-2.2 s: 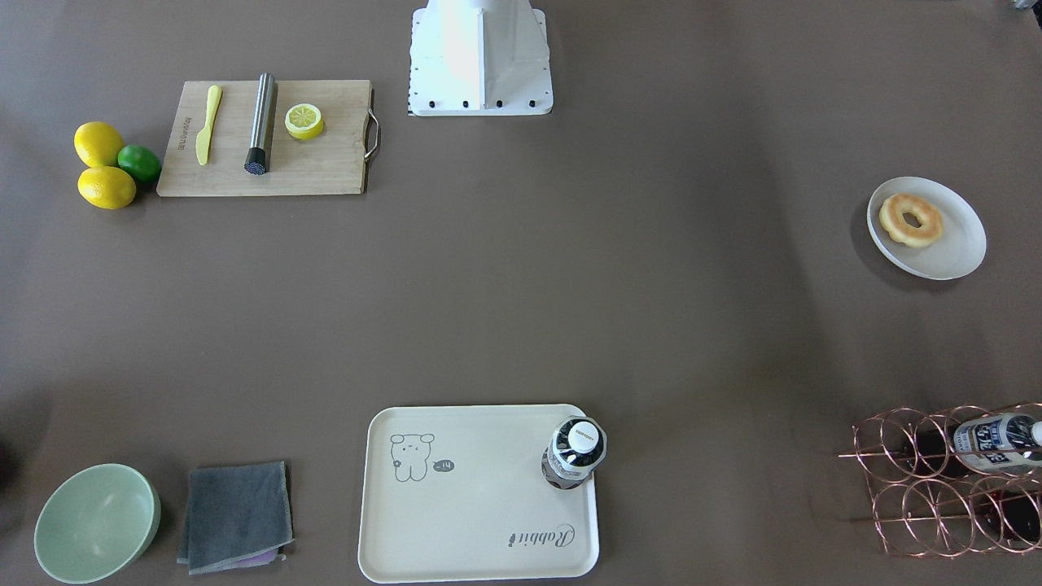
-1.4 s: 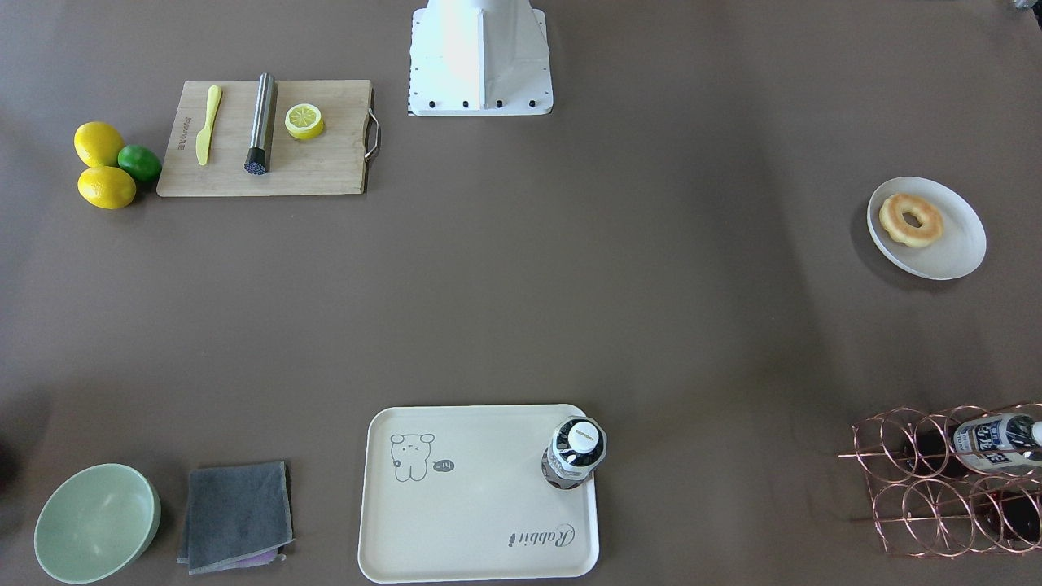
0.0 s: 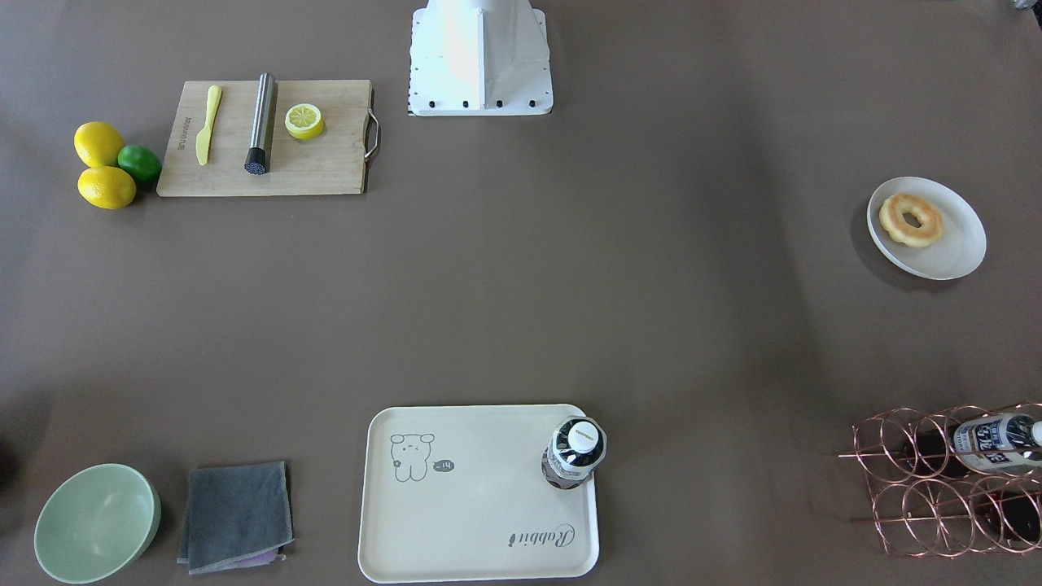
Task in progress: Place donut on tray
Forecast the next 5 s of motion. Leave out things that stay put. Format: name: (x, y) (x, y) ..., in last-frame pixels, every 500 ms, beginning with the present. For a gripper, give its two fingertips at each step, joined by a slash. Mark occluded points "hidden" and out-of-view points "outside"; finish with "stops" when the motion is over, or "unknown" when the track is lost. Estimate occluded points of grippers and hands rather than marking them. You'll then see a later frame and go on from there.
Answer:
golden ring donut: (910, 218) (910, 218) (910, 218) (910, 218) (910, 218) (910, 218) (910, 218) (910, 218) (907, 217) (899, 213) (857, 215)
white round plate: (926, 228) (926, 228) (926, 228) (926, 228) (926, 228) (926, 228) (926, 228) (926, 228) (923, 228) (917, 228) (876, 232)
robot's left gripper: outside outside outside outside/(1012, 240) (1029, 241)/(987, 226) (1014, 233)/(979, 220) (1003, 232)/(975, 221) (993, 233)/(969, 223) (979, 231)/(976, 230) (974, 234)/(973, 233) (954, 241)/(952, 240)

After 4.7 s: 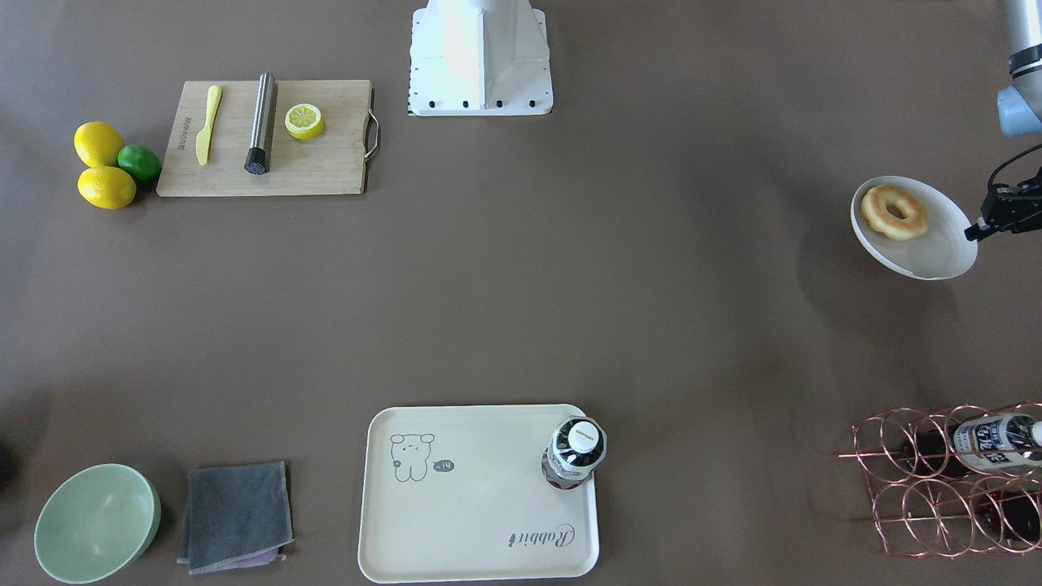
golden ring donut: (895, 212) (825, 219) (754, 226) (683, 232) (585, 220) (487, 207) (394, 195) (385, 191) stops
white round plate: (913, 228) (843, 236) (773, 243) (702, 250) (602, 235) (502, 220) (407, 205) (397, 199) stops
robot's left gripper: (970, 237)/(969, 237) (921, 244)/(920, 243) (831, 245)/(830, 244) (763, 248)/(761, 247) (615, 236)/(614, 236) (518, 204)/(516, 204) (475, 189)/(474, 189) (467, 184)/(465, 184) stops
robot's right gripper: outside outside outside (12, 225)/outside (102, 226)/(56, 226) (206, 228)/(163, 226) (278, 225)/(238, 221) (319, 210)/(286, 208) (334, 201)/(312, 201) (340, 196)/(320, 196) (342, 196)/(323, 196)

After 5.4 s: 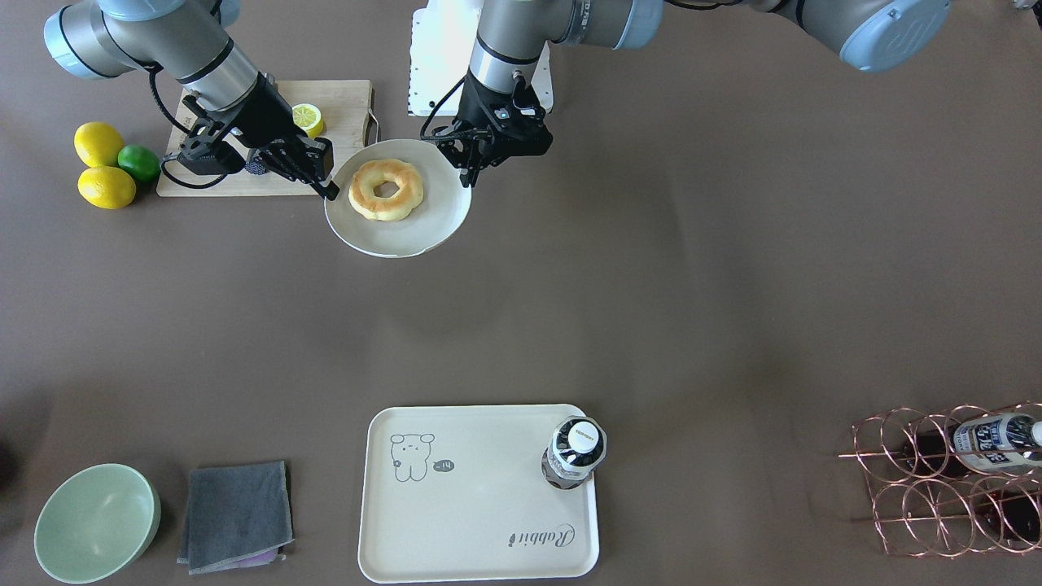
golden ring donut: (386, 189) (372, 214) (358, 240) (365, 300) (388, 387) (410, 473) (419, 485) (425, 485) stops
white round plate: (397, 199) (388, 213) (379, 228) (389, 287) (415, 381) (441, 474) (447, 487) stops
robot's left gripper: (468, 184)/(466, 184) (477, 180)/(462, 179) (543, 182)/(489, 171) (653, 223)/(592, 205) (738, 238)/(677, 218) (800, 236)/(740, 214) (811, 235)/(752, 212) (837, 239)/(777, 216) (960, 248)/(900, 221) outside outside
robot's right gripper: (337, 196)/(330, 196) (330, 198)/(328, 198) (319, 206)/(317, 206) (317, 260)/(315, 260) (351, 353)/(350, 351) (393, 420)/(392, 418) (418, 435)/(400, 412) (386, 421)/(347, 381) (230, 352)/(172, 323) outside outside

